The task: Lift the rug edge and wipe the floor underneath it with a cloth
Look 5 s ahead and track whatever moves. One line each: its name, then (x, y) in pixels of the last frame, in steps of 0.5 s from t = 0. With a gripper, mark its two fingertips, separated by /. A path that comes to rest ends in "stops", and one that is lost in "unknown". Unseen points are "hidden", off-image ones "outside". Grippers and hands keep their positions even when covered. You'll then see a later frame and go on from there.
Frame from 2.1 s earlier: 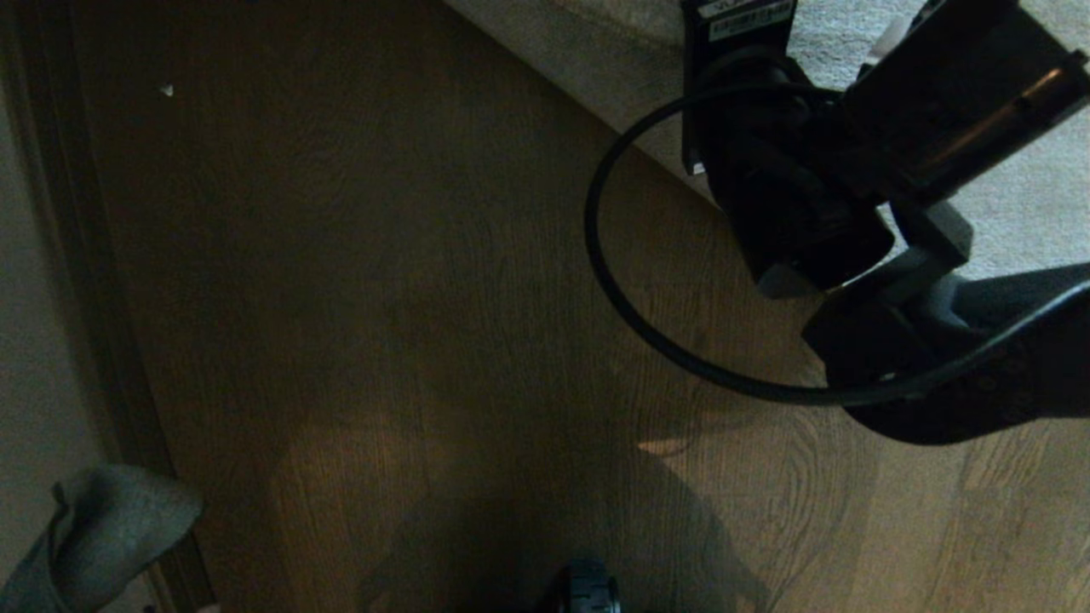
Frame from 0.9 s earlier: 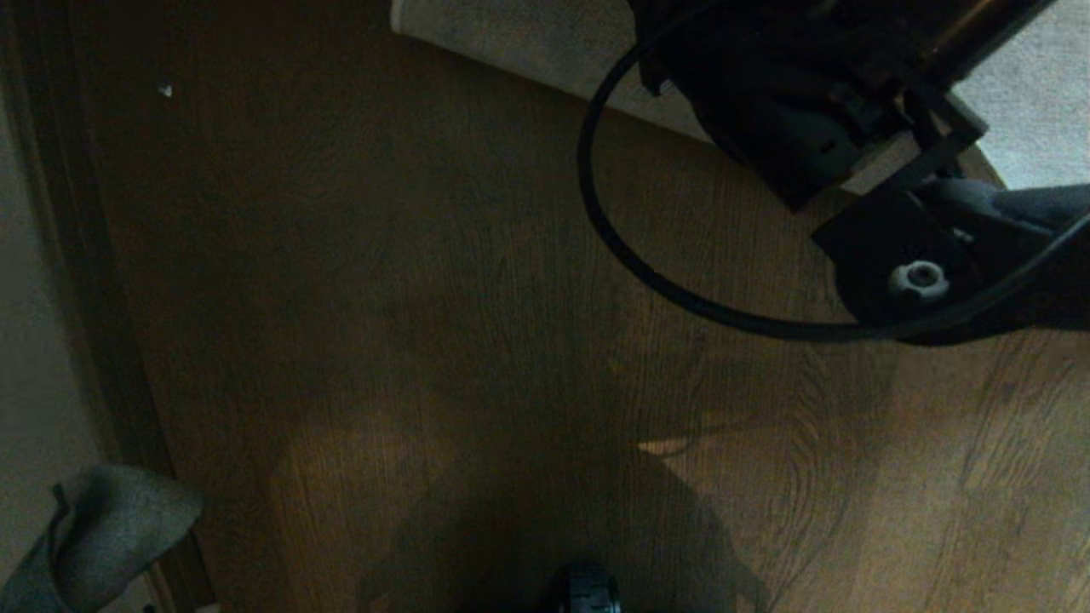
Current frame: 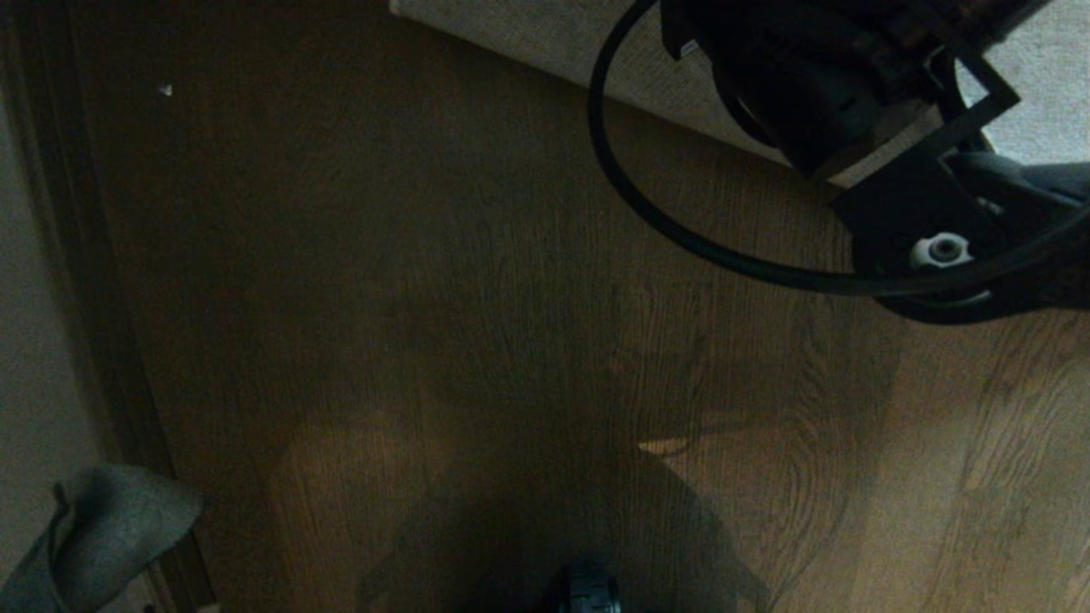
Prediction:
grey-green cloth: (95, 545) (95, 545) (99, 544) (107, 540) (127, 527) (139, 514) (196, 502) (325, 465) (450, 443) (525, 418) (583, 407)
robot's left gripper: outside outside outside outside outside (60, 610)/(66, 611) (151, 537)/(155, 540) (306, 471)/(310, 474) (438, 459)/(441, 462) (535, 438)/(538, 441) (595, 427)/(599, 429)

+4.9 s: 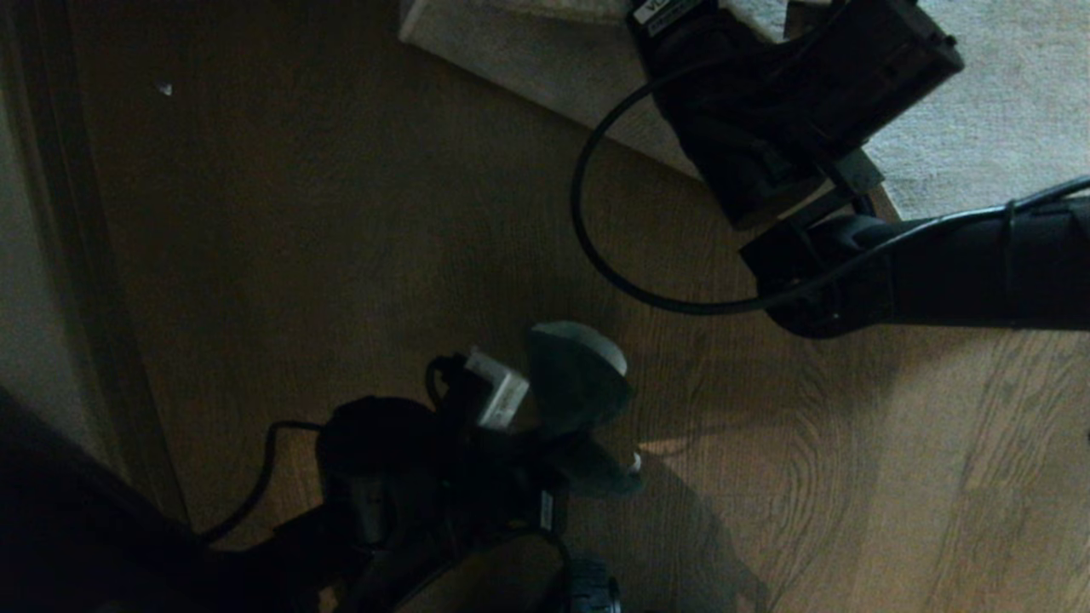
grey-green cloth: (581, 407) (607, 401) (630, 380) (616, 351) (576, 315) (542, 286) (497, 260) (511, 279) (555, 301) (603, 323) (599, 314)
robot's left gripper: (591, 430)/(595, 432) (628, 428)/(632, 430) (657, 400)/(662, 401) (643, 375)/(647, 376) (587, 326)/(591, 326) (533, 287)/(537, 287) (479, 259)/(482, 258) (501, 282)/(505, 282) (627, 360)/(632, 360) (675, 367)/(679, 367) (604, 328)/(608, 328)
robot's right gripper: outside outside outside outside outside outside outside outside/(632, 2) outside outside outside/(641, 6)

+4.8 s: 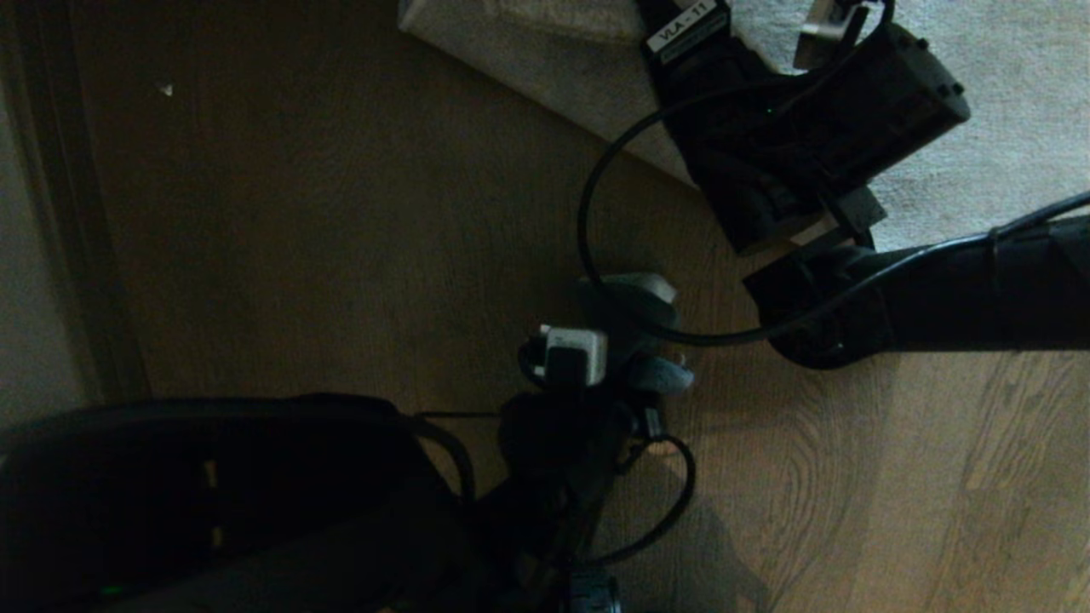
grey-green cloth: (632, 335) (550, 283) (555, 290) (582, 312) (610, 334) (627, 336) (630, 332) (539, 283) (521, 284) (540, 303) (621, 347)
robot's left gripper: (642, 353)/(646, 353) (545, 288)/(549, 288) (461, 255)/(465, 254) (476, 283)/(480, 282) (614, 355)/(620, 355) (682, 386)/(688, 387) (644, 351)/(649, 351) (529, 284)/(533, 284) (468, 262)/(471, 261) (570, 342)/(575, 342) (641, 385)/(646, 385)

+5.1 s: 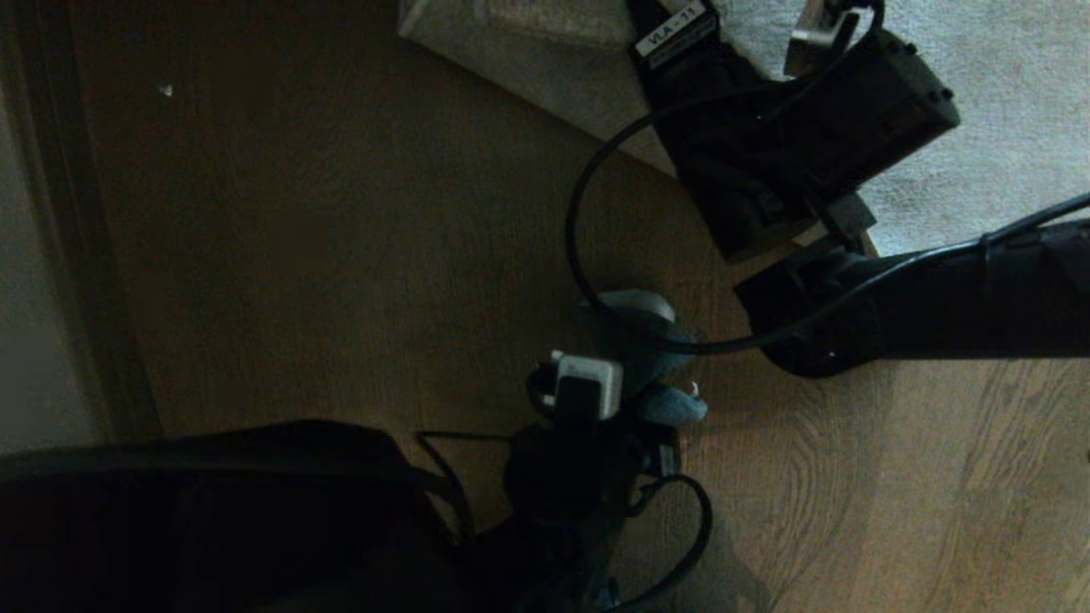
grey-green cloth: (642, 359) (620, 332) (554, 292) (494, 269) (434, 271) (376, 297) (312, 341) (160, 348) (84, 398) (106, 509) (141, 561)
robot's left gripper: (654, 382)/(658, 383) (628, 353)/(632, 354) (527, 293)/(530, 293) (467, 264)/(470, 263) (410, 276)/(414, 275) (358, 296)/(362, 295) (295, 357)/(300, 356) (131, 359)/(137, 358) (29, 405)/(37, 404) (59, 589)/(65, 589) outside
robot's right gripper: outside/(631, 11) (621, 11)/(626, 24) (617, 17)/(622, 30) (615, 18)/(620, 31) (613, 16)/(618, 29) (617, 9)/(622, 23) (621, 8)/(626, 22) (629, 4)/(634, 18) stops

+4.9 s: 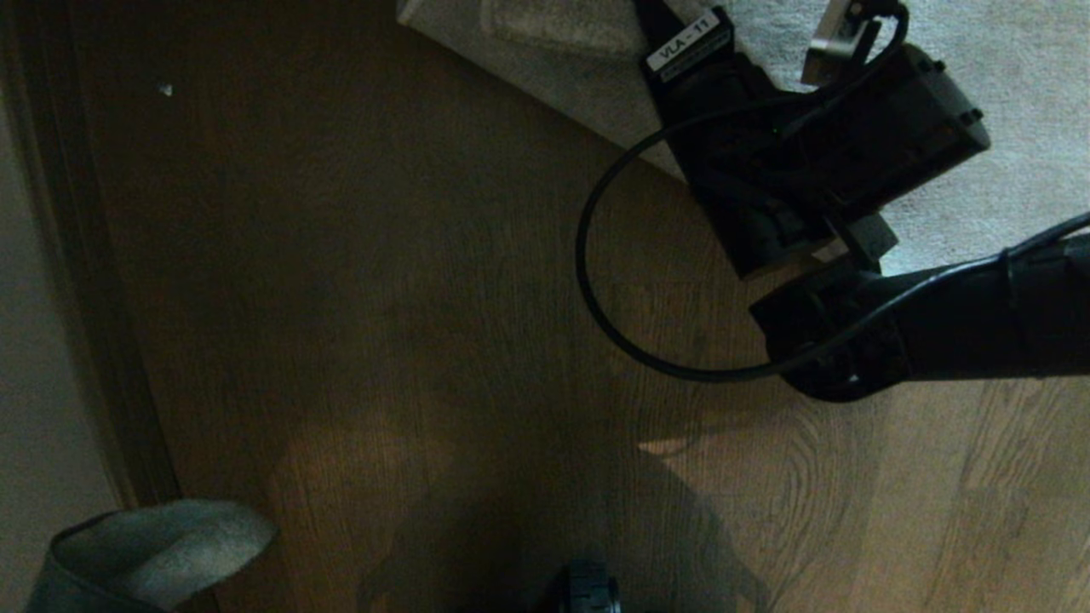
light grey rug: (812, 104) (813, 106) (814, 107) (814, 107) (815, 109) (816, 113) (816, 115) (814, 119) (806, 125) (769, 142) (752, 155)
robot's right gripper: (637, 4)/(643, 18) (636, 16)/(641, 29) (641, 14)/(646, 27) (639, 17)/(644, 30) (637, 25)/(643, 38) (640, 41)/(645, 54) (641, 40)/(646, 53) (631, 23)/(649, 66) outside/(631, 85) outside/(498, 128) (359, 206)/(469, 271)

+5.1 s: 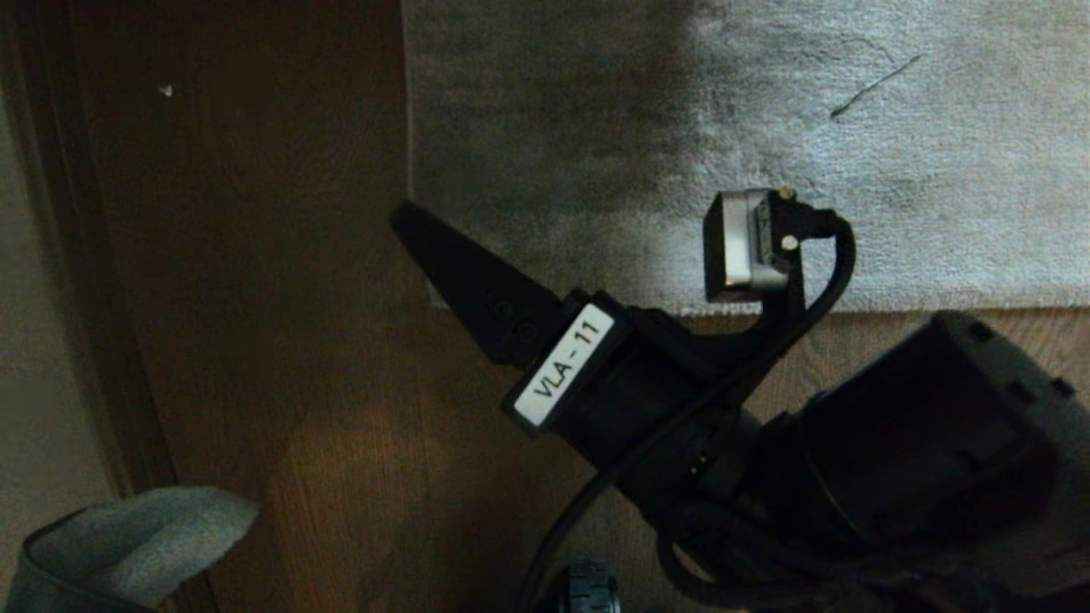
robot's right gripper: (366, 244)/(474, 293) (452, 321)/(493, 334) (543, 358)/(544, 358) (579, 336)/(580, 336) (622, 274)/(623, 275) (624, 287)/(626, 288) (623, 298)/(625, 299) (634, 284)/(635, 284) (604, 190)/(605, 191) (556, 225)/(557, 226) (541, 236)/(542, 237)

